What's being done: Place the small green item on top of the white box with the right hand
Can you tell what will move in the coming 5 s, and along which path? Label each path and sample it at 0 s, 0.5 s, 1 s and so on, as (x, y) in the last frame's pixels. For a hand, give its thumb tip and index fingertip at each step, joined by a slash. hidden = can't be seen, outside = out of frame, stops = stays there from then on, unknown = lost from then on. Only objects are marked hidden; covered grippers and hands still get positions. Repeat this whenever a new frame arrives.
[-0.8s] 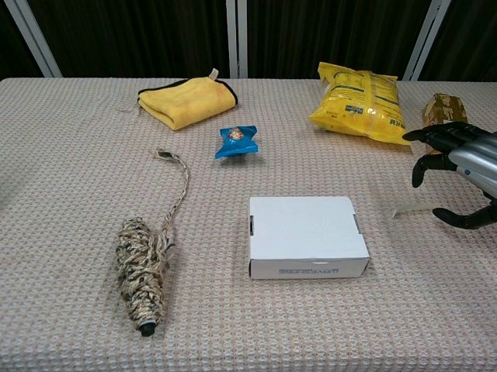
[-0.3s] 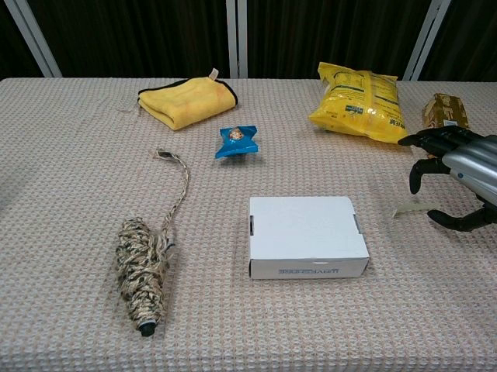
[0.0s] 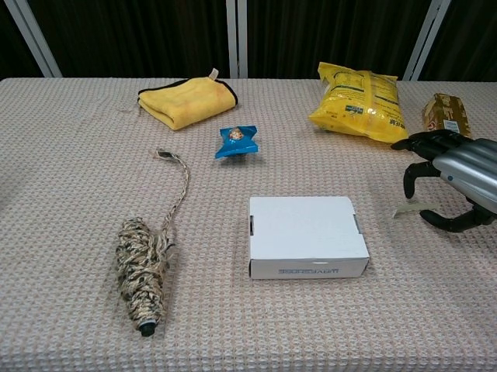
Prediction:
light green paper strip: (416, 208) (415, 208) (415, 195) (386, 178) (342, 198) (323, 217) (306, 216) (298, 216) stops
right robot hand: (422, 213)/(408, 197) (414, 208)/(409, 202) (411, 196)/(408, 191) (381, 182)/(378, 176) (337, 202)/(333, 197) (318, 219)/(315, 215) (313, 221)/(292, 207) (309, 221)/(263, 184) (315, 208)/(281, 208) (316, 204)/(289, 227) (311, 208)/(284, 231)

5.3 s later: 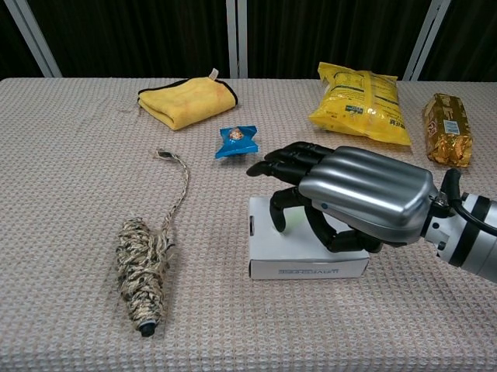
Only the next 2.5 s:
right robot hand: (308, 206)/(280, 229) (305, 211)/(280, 235) (302, 208)/(278, 233) (306, 200)/(280, 224) (317, 195)/(290, 219) (362, 156)/(312, 165)

